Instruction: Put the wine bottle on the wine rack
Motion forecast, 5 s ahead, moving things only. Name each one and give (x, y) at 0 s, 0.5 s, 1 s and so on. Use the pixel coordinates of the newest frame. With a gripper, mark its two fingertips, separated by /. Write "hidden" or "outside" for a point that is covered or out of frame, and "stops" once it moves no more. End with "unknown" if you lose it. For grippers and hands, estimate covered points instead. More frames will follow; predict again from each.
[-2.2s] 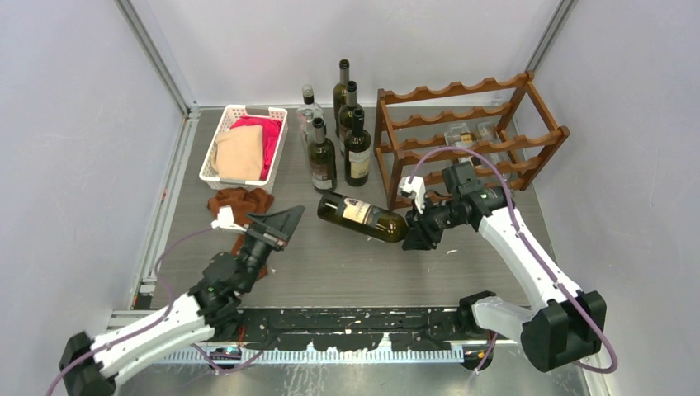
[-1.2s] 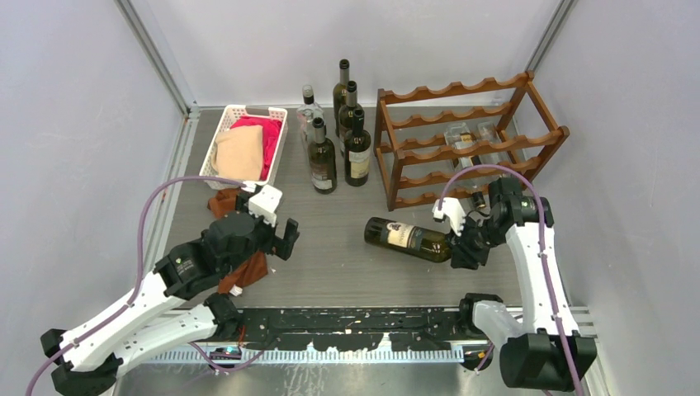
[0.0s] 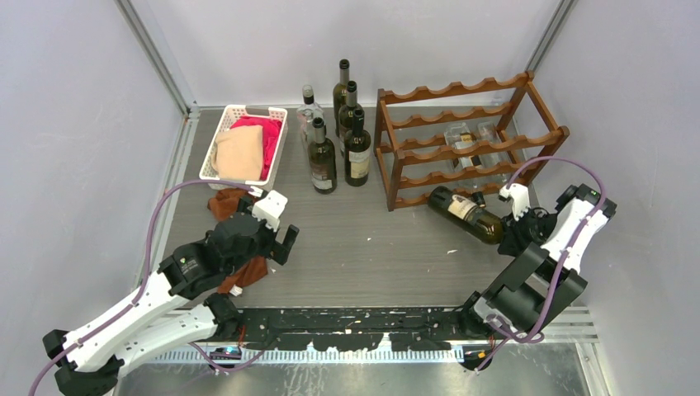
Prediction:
dark wine bottle with cream label: (474, 219) (477, 213) (471, 211) (462, 198) (452, 182) (446, 168) (440, 167) (438, 163) stops
robot's right gripper: (498, 251)/(505, 244) (498, 246)/(505, 241) (490, 242)/(498, 238) (472, 233)/(480, 230) (459, 219)/(469, 216) (452, 210)/(462, 208) (445, 207)/(455, 205) (443, 204)/(453, 202) (441, 202)/(452, 200) stops

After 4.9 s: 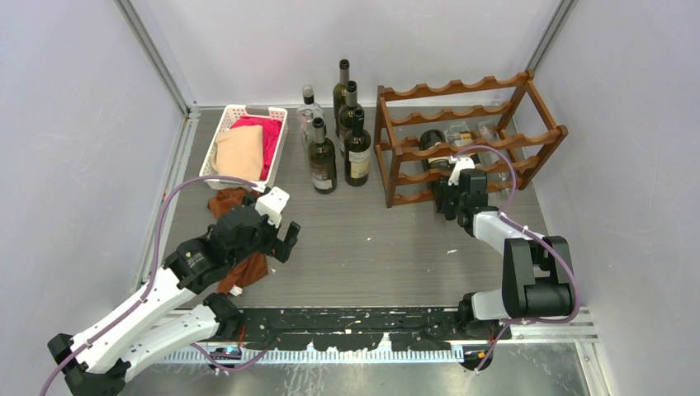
robot's right gripper: (438, 201)/(449, 200) (439, 202)/(449, 202) (440, 199)/(450, 198) (440, 195)/(450, 194) (437, 193)/(450, 192) (437, 193)/(452, 192) (440, 190)/(453, 190) (440, 191)/(452, 191) (442, 190)/(459, 191) (445, 193)/(458, 193) (446, 195)/(455, 195)

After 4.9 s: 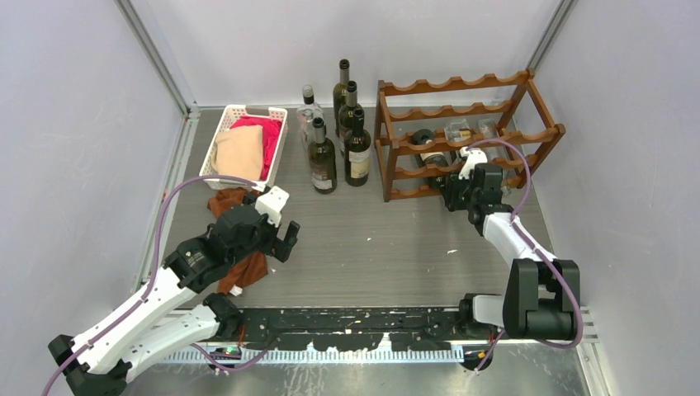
robot's left gripper: (267, 219)/(296, 238) (267, 219)/(296, 238) (267, 219)/(296, 238) (267, 219)/(296, 237) (267, 219)/(296, 238) (267, 219)/(296, 238) (267, 219)/(296, 238) (271, 218)/(299, 238) (296, 208)/(322, 223) (292, 175)/(318, 186) (308, 161)/(332, 175)
robot's right gripper: (446, 195)/(455, 195) (446, 207)/(458, 206) (443, 207)/(453, 206) (437, 210)/(447, 211) (436, 206)/(445, 207) (435, 203)/(444, 204) (429, 204)/(453, 206) (439, 217)/(463, 207) (419, 217)/(435, 197) (421, 221)/(437, 202) (422, 223)/(439, 204)

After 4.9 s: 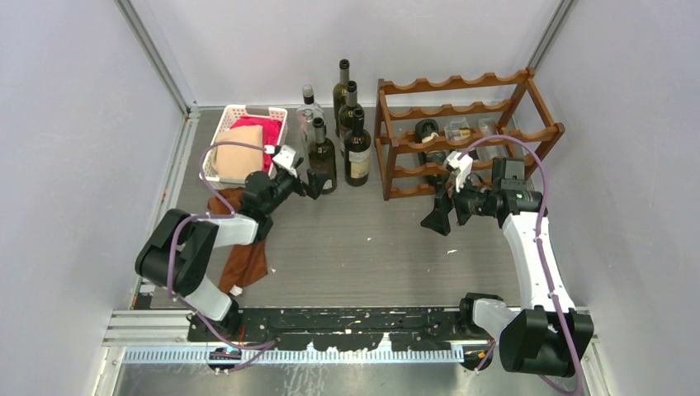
dark wine bottle with silver neck: (322, 160) (329, 158) (329, 158) (328, 161) (330, 190) (341, 228) (353, 246) (358, 250) (360, 251) (367, 244) (370, 235)
robot's left gripper: (304, 159)/(328, 173) (316, 158)/(341, 169) (317, 154)/(343, 165) (321, 150)/(342, 158) (318, 179)/(337, 193) (336, 220)/(346, 239) (356, 236)/(362, 258) (362, 237)/(368, 259) (363, 238)/(369, 259) (349, 243)/(359, 269) (350, 243)/(363, 269)
robot's right gripper: (422, 223)/(439, 204) (422, 223)/(439, 205) (422, 223)/(439, 205) (422, 223)/(439, 205) (422, 224)/(439, 205) (407, 244)/(409, 215) (379, 230)/(379, 203) (371, 231)/(372, 215) (370, 223)/(372, 215) (386, 215)/(388, 210) (387, 206)/(389, 202)

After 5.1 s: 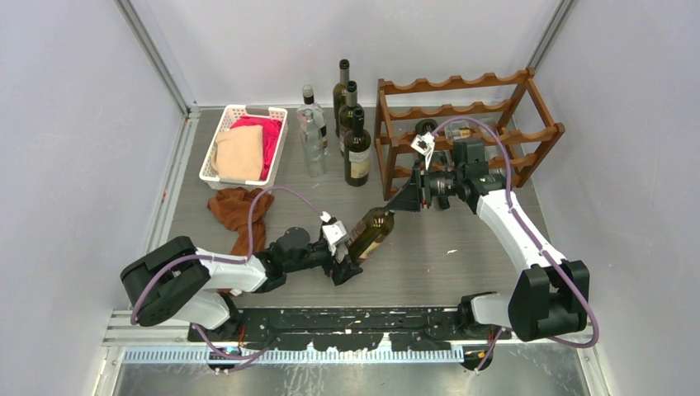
dark wine bottle with silver neck: (371, 233) (373, 234) (373, 237) (368, 247) (370, 251) (370, 254) (370, 256) (371, 258) (382, 257) (399, 253) (415, 243)
robot's left gripper: (350, 243)/(362, 268) (359, 238)/(371, 263) (359, 245)/(368, 267) (352, 250)/(358, 273) (353, 256)/(357, 278) (355, 260)/(358, 282) (355, 261)/(358, 283) (355, 262)/(358, 284) (354, 249)/(359, 279) (333, 229)/(345, 261) (306, 212)/(329, 239)
robot's right gripper: (387, 206)/(389, 202) (387, 204)/(389, 200) (389, 214)/(394, 205) (404, 218)/(411, 192) (398, 253)/(388, 220) (395, 263)/(383, 231) (393, 264)/(382, 233) (393, 265)/(384, 239) (400, 268)/(395, 242) (415, 267)/(419, 243) (423, 263)/(439, 243)

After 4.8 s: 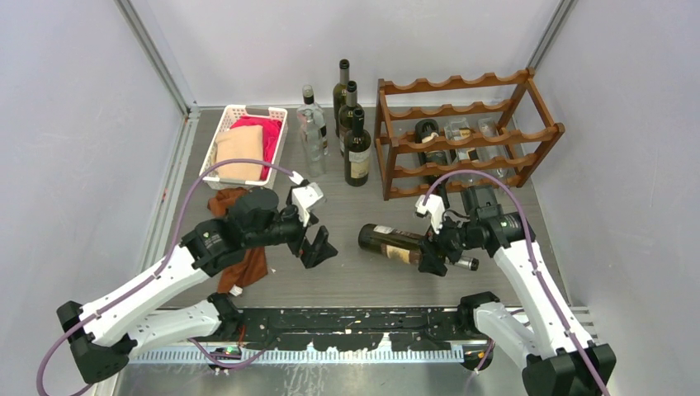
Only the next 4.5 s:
dark wine bottle with silver neck: (410, 248) (424, 233) (425, 219) (424, 207) (419, 199) (414, 191) (411, 184) (410, 180) stops
robot's left gripper: (319, 222)/(337, 250) (285, 217)/(309, 243) (278, 213)/(303, 239) (276, 213)/(301, 239) (273, 213)/(299, 238) (273, 213)/(299, 238) (276, 214)/(301, 239) (280, 216)/(304, 242) stops
robot's right gripper: (420, 267)/(431, 246) (427, 252)/(448, 238) (422, 228)/(446, 223) (419, 219)/(443, 221) (412, 211)/(435, 216) (401, 205)/(425, 207) (400, 198)/(427, 199) (399, 189)/(426, 190) (407, 200)/(434, 191) (413, 212)/(429, 206)

